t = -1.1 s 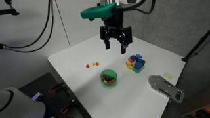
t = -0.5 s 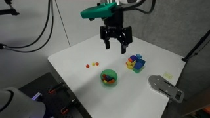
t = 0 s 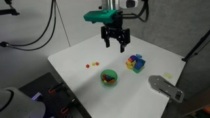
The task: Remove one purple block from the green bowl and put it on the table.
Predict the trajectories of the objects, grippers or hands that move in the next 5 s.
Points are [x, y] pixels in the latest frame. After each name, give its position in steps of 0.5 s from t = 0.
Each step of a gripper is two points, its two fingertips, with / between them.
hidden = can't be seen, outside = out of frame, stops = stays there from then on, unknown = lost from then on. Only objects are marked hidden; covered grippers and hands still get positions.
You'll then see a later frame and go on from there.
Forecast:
gripper: [122, 52]/[109, 48] [120, 55]/[109, 48] [117, 64]/[107, 58] [114, 72]/[105, 66] [111, 78]/[103, 72] [111, 82]/[103, 76] [112, 82]/[104, 77] [111, 83]/[103, 78] [110, 83]/[102, 79] [109, 81]/[104, 79] [109, 80]/[106, 79]

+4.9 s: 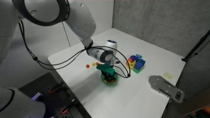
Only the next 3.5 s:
small purple block: [108, 80] [107, 75] [104, 67] [98, 64] [93, 67] stops
gripper: [108, 80]/[106, 79] [110, 76]/[107, 75] [107, 67]/[104, 66] [99, 65]/[96, 65] [95, 68]/[92, 68] [98, 66]/[92, 65] [105, 60]/[97, 58] [113, 58]/[104, 54]

